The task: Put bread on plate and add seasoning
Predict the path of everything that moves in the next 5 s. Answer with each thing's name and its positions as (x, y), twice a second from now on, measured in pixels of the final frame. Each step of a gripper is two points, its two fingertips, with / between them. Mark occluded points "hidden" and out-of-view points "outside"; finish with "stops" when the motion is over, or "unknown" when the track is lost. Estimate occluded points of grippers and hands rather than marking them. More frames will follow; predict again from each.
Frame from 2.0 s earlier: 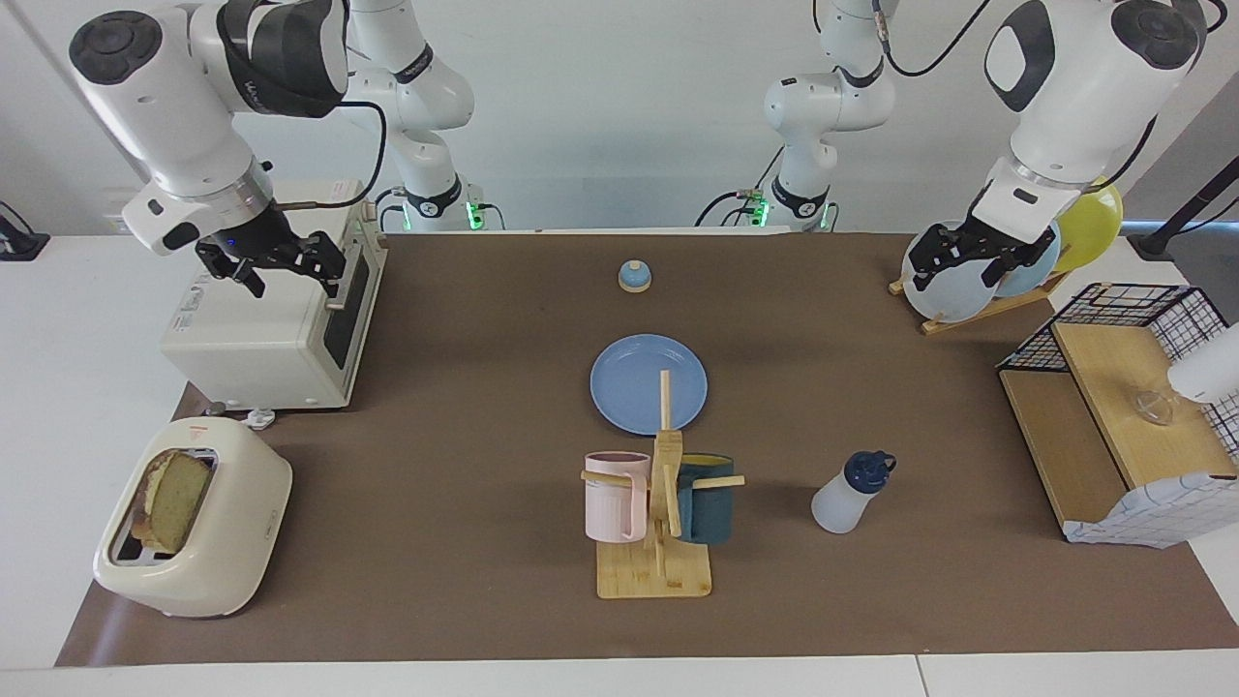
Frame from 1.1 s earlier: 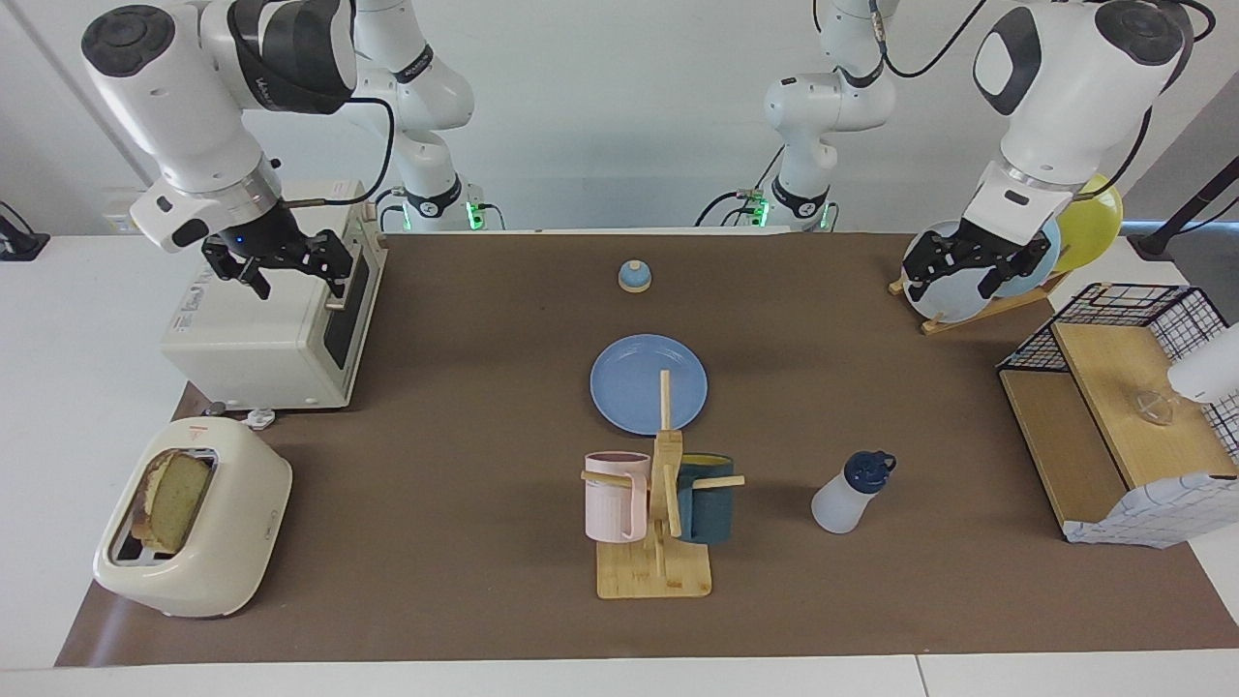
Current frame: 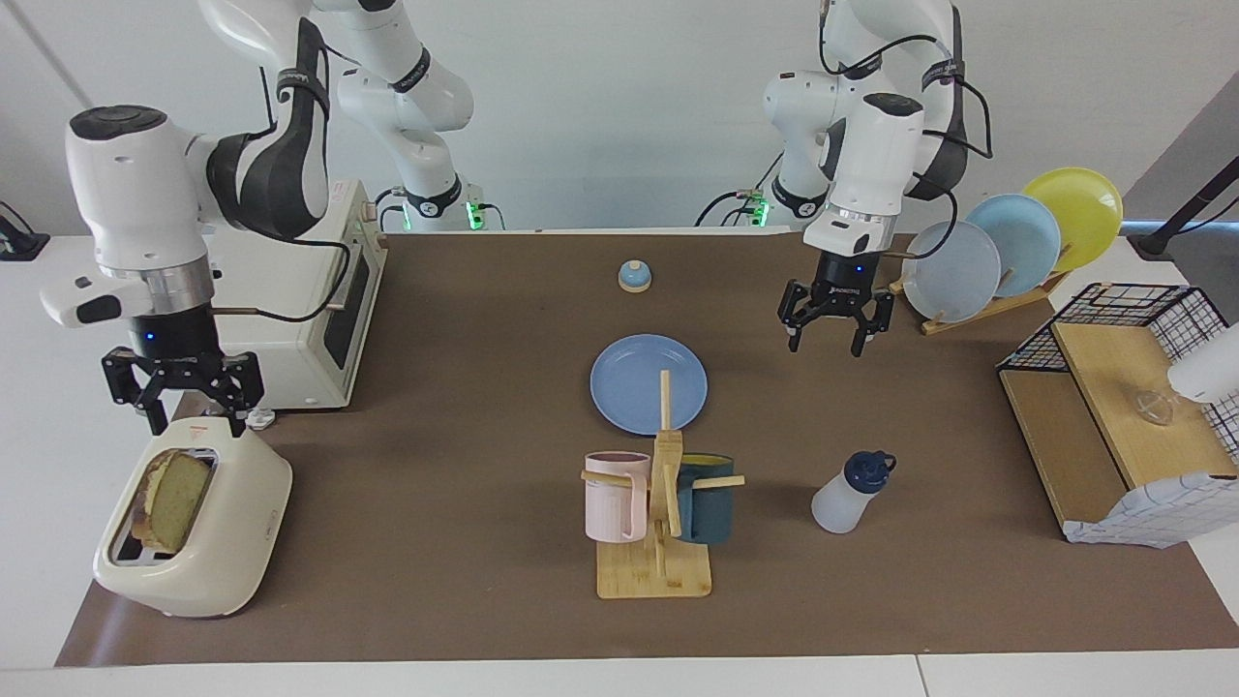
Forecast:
slice of bread: (172, 503) (172, 503) (172, 503) (172, 503) (172, 504) (166, 491) (197, 433) (409, 350) (564, 325) (665, 339) (674, 368)
robot's left gripper: (801, 349)/(859, 352) (791, 372)/(845, 376) (789, 404)/(841, 408) (807, 435)/(860, 436) (814, 458)/(869, 457) (815, 472)/(872, 470) (825, 490)/(883, 485) (823, 499)/(879, 493) (828, 500)/(883, 493) (829, 501)/(882, 495) (845, 506)/(871, 503)
robot's right gripper: (163, 431)/(237, 434) (129, 432)/(204, 436) (139, 457)/(187, 459) (140, 464)/(187, 466) (165, 472)/(174, 472) (136, 460)/(144, 460) (196, 360)/(205, 360) (406, 309)/(413, 308) (552, 295)/(558, 293) (652, 312)/(656, 311) (658, 348)/(663, 347)

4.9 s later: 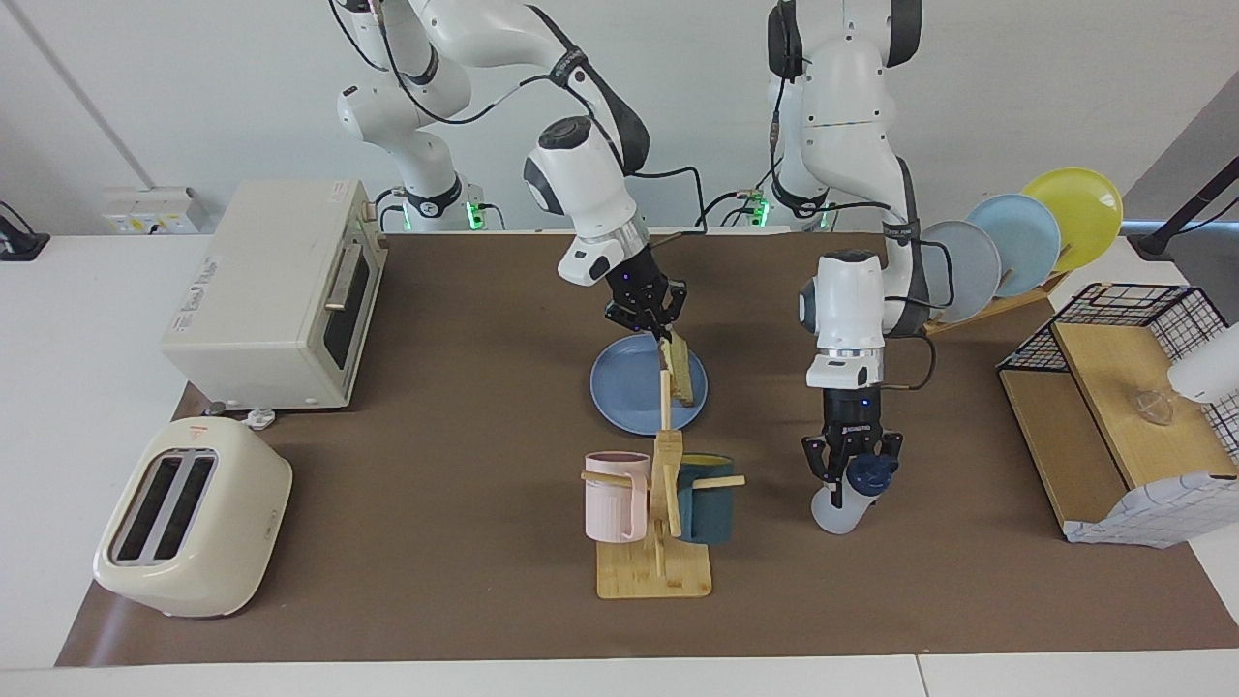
slice of bread: (676, 368) (656, 371) (634, 376) stops
seasoning bottle with blue cap: (852, 494) (874, 494) (892, 481) (901, 428) (877, 338) (841, 276) (814, 233) (764, 206) (756, 192) stops
robot's left gripper: (843, 505)/(871, 502) (866, 508)/(890, 504) (882, 497)/(906, 494) (891, 436)/(917, 436) (860, 348)/(887, 355) (825, 281)/(850, 292) (808, 240)/(828, 255) (747, 206)/(761, 224) (741, 193)/(750, 212) stops
robot's right gripper: (660, 348)/(665, 346) (622, 356)/(626, 354) (600, 364)/(605, 364) (592, 364)/(607, 360) (562, 367)/(612, 357) (570, 334)/(627, 321) (578, 276)/(633, 257) (652, 196)/(700, 173) (698, 171)/(738, 154) (695, 162)/(729, 147) (696, 157)/(728, 143)

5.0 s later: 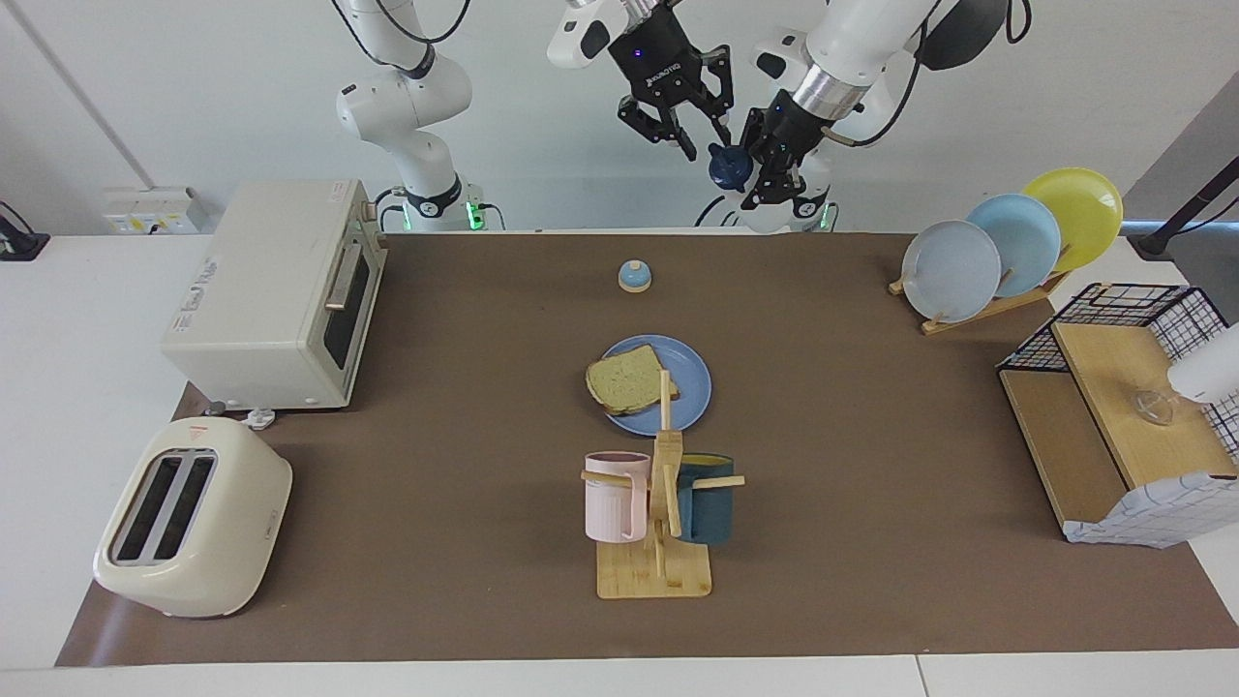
seasoning bottle with blue cap: (755, 188) (753, 186) (753, 186) (753, 186) (753, 187) (753, 188) (753, 188) (752, 189) (751, 190) (753, 220) (755, 243)
robot's left gripper: (740, 188)/(749, 208) (739, 187)/(747, 206) (739, 187)/(747, 206) (739, 186)/(747, 206) (739, 186)/(748, 206) (739, 185)/(747, 205) (739, 182)/(747, 202) (739, 183)/(748, 202) (735, 183)/(744, 203) (743, 216)/(754, 234) (749, 245)/(760, 263)
robot's right gripper: (696, 157)/(728, 143) (697, 158)/(726, 146) (698, 158)/(722, 148) (702, 154)/(724, 145) (711, 150)/(715, 148) (708, 153)/(711, 151) (693, 167)/(696, 165) (641, 192)/(682, 178) (458, 247)/(527, 236) (349, 250)/(420, 249) (313, 249)/(383, 252)

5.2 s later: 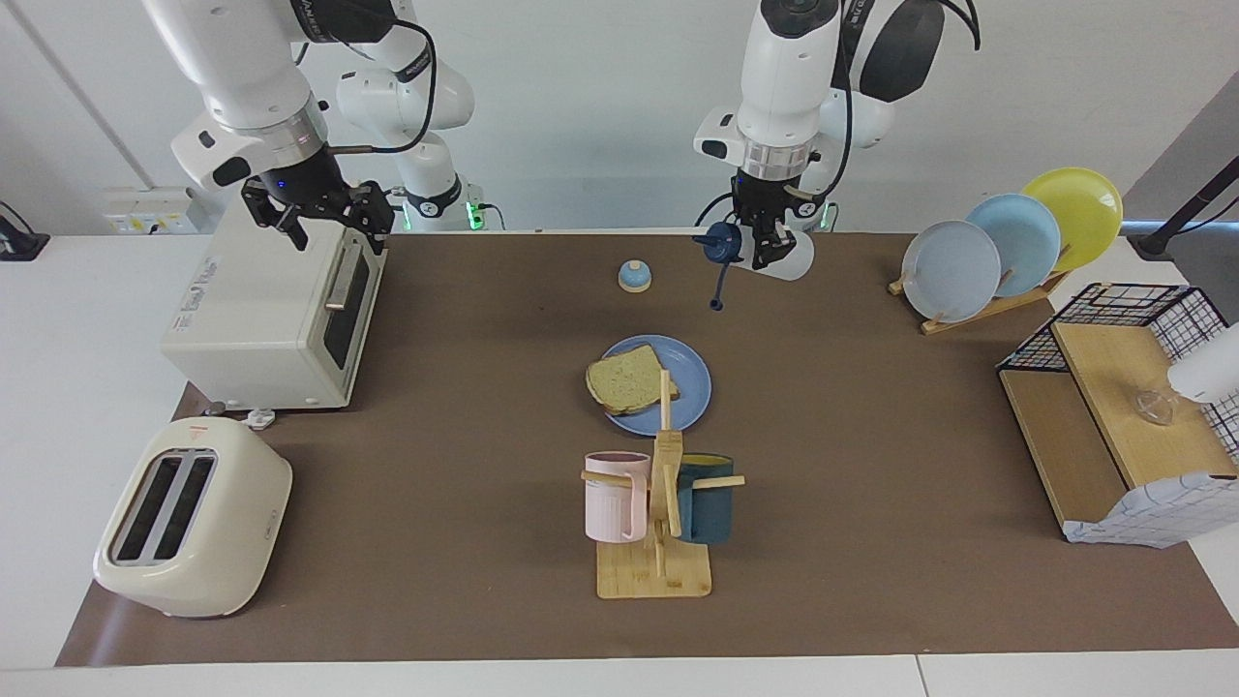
seasoning bottle with blue cap: (757, 252) (738, 272) (727, 296) (721, 303) (726, 304) (740, 314) (747, 330) (773, 338) (766, 330) (736, 301) (746, 300)
robot's left gripper: (752, 249)/(763, 266) (726, 279)/(735, 295) (728, 297)/(734, 313) (720, 307)/(724, 322) (727, 300)/(731, 315) (742, 310)/(746, 325) (747, 334)/(751, 349) (769, 341)/(774, 356) (776, 341)/(782, 355) (720, 291)/(722, 304) (743, 301)/(747, 315)
robot's right gripper: (307, 247)/(378, 251) (293, 246)/(363, 250) (292, 246)/(363, 250) (286, 247)/(356, 251) (256, 248)/(327, 250) stops

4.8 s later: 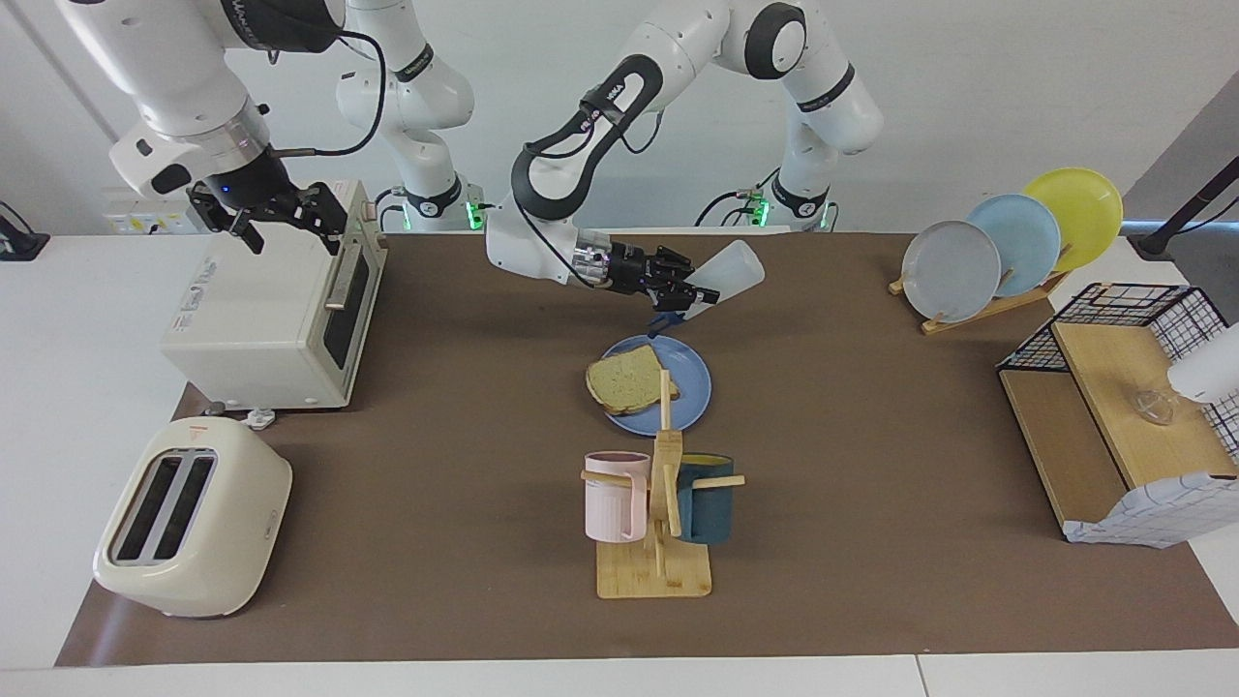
seasoning bottle with blue cap: (714, 281) (798, 333) (762, 322) (727, 297) (749, 312) (829, 358) (871, 349) (910, 317) (948, 284) (942, 288) (927, 312)
robot's left gripper: (723, 288)/(726, 302) (795, 334)/(802, 349) (772, 331)/(776, 346) (716, 296)/(717, 309) (764, 328)/(769, 342) (819, 362)/(828, 376) (863, 356)/(877, 369) (907, 310)/(928, 319) (942, 280)/(970, 286) (914, 299)/(945, 301) (911, 339)/(941, 339)

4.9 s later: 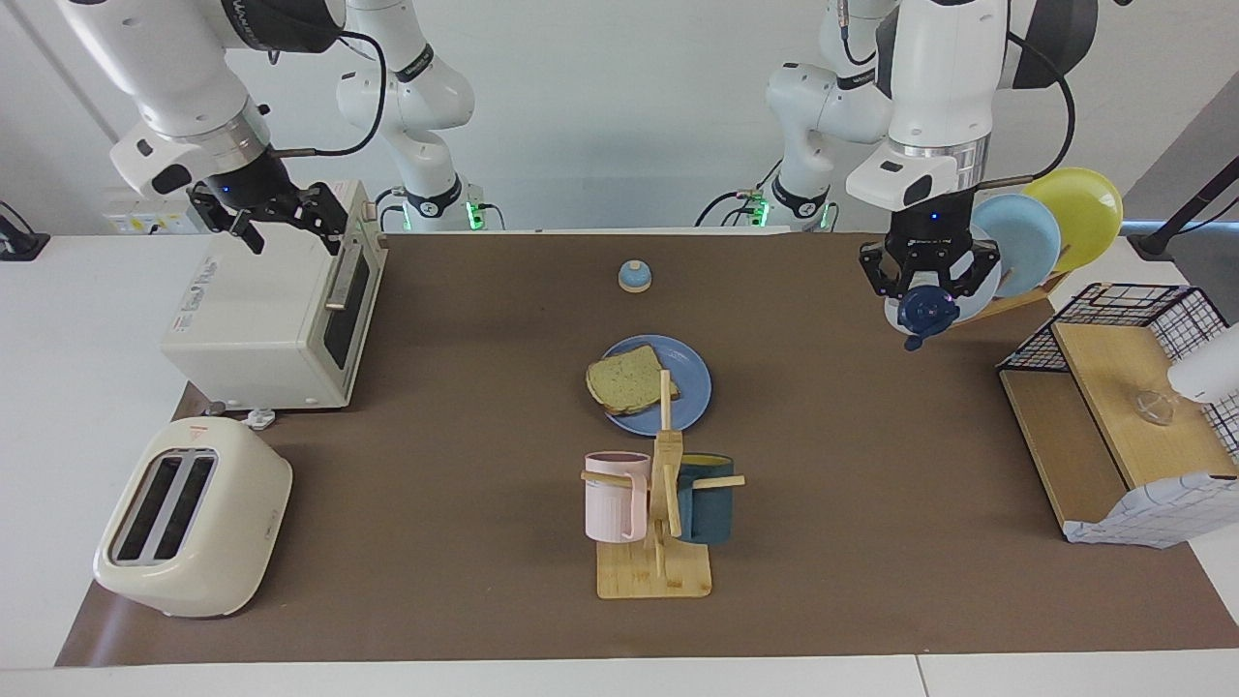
seasoning bottle with blue cap: (929, 302) (919, 345) (905, 391) (886, 440) (869, 461) (854, 470) (834, 468) stops
robot's left gripper: (907, 332)/(938, 333) (909, 359)/(937, 360) (897, 392)/(923, 394) (879, 447)/(904, 448) (859, 474)/(884, 475) (840, 480)/(864, 480) (827, 478)/(850, 479) (827, 476)/(849, 477) (810, 465)/(859, 467) (805, 459)/(861, 461) (808, 447)/(863, 449)

